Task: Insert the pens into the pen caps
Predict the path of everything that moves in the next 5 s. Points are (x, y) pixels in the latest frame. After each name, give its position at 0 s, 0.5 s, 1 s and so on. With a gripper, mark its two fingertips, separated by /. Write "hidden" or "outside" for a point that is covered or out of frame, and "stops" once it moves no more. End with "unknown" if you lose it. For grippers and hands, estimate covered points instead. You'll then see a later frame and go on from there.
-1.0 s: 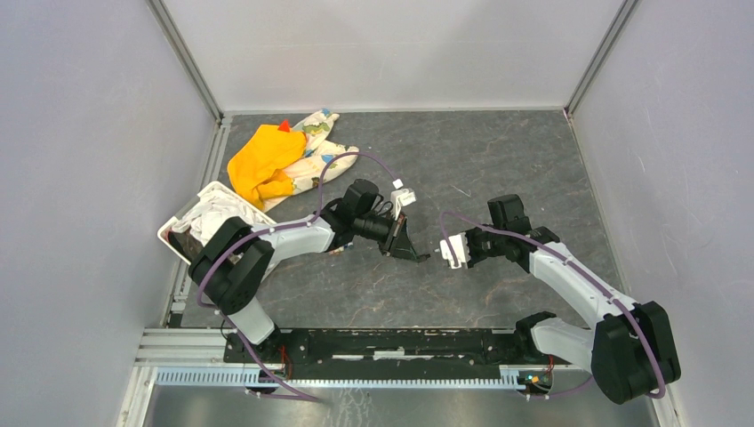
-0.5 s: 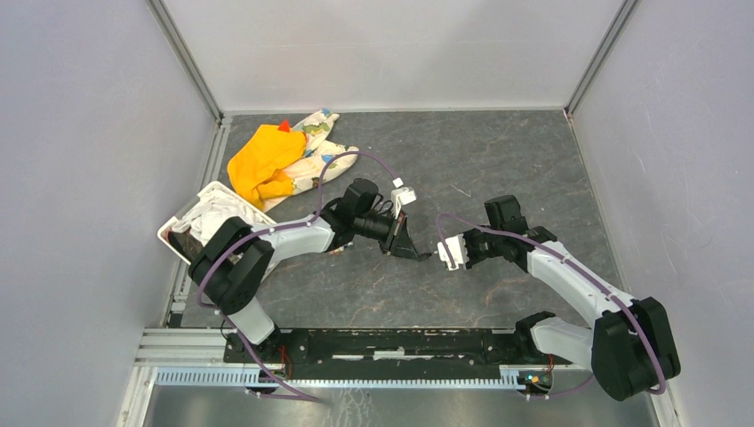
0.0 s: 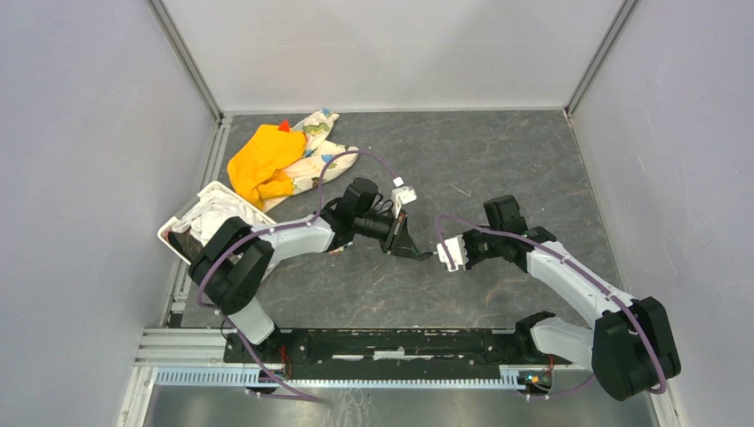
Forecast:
white marker pen: (445, 252) (445, 257) hidden hidden (441, 263) (441, 255) (442, 226) (443, 214) stops
black pen cap: (426, 255) (426, 258) (425, 262) (424, 263) (422, 266) (422, 255) (427, 214) (432, 196) (435, 192) stops
robot's left gripper: (421, 257)/(421, 257) (422, 260)/(422, 261) (423, 263)/(423, 263) (426, 263)/(426, 263) (426, 245)/(428, 245) (408, 221)/(413, 223) (373, 169)/(389, 175) (410, 179)/(428, 187) (428, 173)/(440, 179) (434, 179)/(441, 182) (442, 183)/(442, 183)
robot's right gripper: (447, 249)/(446, 247) (446, 252)/(445, 251) (446, 254)/(445, 253) (447, 256)/(446, 254) (437, 263)/(436, 261) (434, 259)/(433, 257) (431, 228)/(432, 227) (430, 220)/(430, 219) stops

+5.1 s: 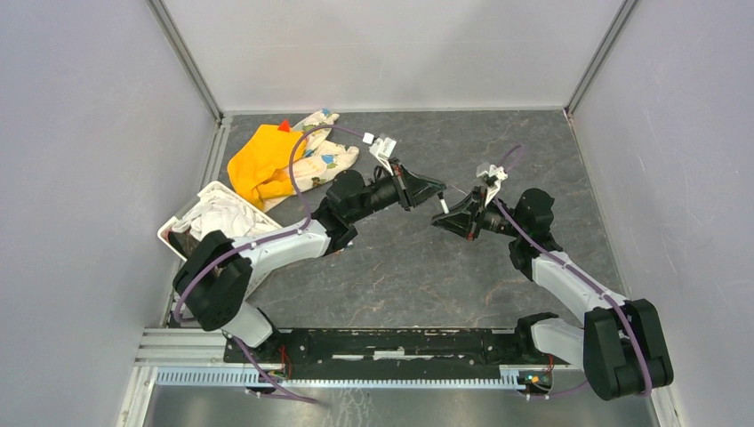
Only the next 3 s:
white marker pen: (447, 211) (444, 207) (439, 215) (426, 217) (407, 222) (383, 229) (359, 236)
black pen cap: (439, 195) (439, 191) (432, 200) (417, 201) (399, 206) (376, 214) (354, 221)
robot's left gripper: (445, 186)/(445, 186) (445, 188)/(445, 188) (437, 193)/(437, 193) (381, 178)/(399, 183) (338, 196)/(361, 201) (322, 204)/(346, 209) (323, 202)/(349, 207)
robot's right gripper: (431, 220)/(431, 219) (429, 220)/(429, 219) (425, 226)/(425, 225) (417, 227)/(417, 225) (380, 227)/(381, 227) (361, 237)/(364, 237) (365, 230)/(375, 222)

